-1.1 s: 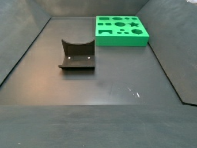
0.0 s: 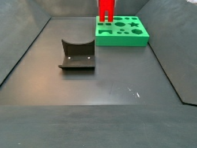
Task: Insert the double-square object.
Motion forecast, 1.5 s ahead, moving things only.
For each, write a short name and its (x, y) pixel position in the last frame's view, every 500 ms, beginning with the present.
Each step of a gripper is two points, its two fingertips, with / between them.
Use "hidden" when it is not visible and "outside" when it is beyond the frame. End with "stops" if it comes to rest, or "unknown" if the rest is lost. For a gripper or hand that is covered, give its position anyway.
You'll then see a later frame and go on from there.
red double-square peg: (106, 9) (107, 12) (104, 12) (103, 13)
robot gripper: (98, 6)/(115, 6) (99, 10)/(115, 10) (96, 11)/(112, 11) (95, 11)/(112, 11)

